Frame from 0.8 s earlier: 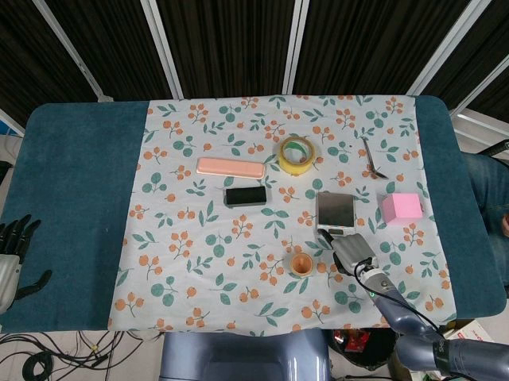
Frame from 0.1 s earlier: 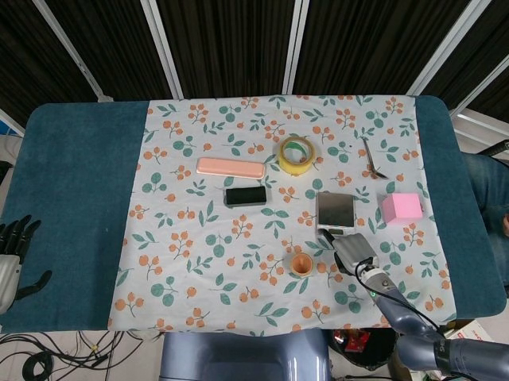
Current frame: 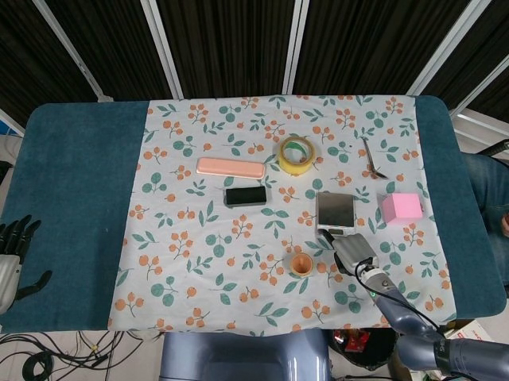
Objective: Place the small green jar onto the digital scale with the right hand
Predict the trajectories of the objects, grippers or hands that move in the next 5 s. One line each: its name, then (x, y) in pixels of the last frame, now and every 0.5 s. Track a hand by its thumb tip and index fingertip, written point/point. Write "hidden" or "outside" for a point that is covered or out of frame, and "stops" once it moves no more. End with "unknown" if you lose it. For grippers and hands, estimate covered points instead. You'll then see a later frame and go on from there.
small orange jar: (301, 265) (301, 265) (301, 265) (301, 265) (301, 265) (301, 265) (301, 265) (302, 265) (316, 247) (336, 223) (345, 215)
right robot hand: (335, 253)/(320, 229) (335, 253)/(320, 229) (334, 254)/(319, 230) (333, 252)/(319, 230) (330, 259)/(316, 221) (319, 273)/(300, 228) (307, 284)/(284, 241) (304, 281)/(285, 250) (316, 260)/(306, 234) (335, 235)/(330, 209) (345, 227)/(337, 196)

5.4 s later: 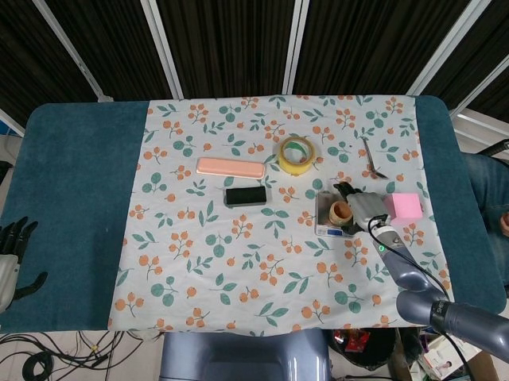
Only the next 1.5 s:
right robot hand: (343, 228)/(334, 185) (357, 229)/(353, 179) (411, 256)/(418, 201) (429, 291)/(437, 238)

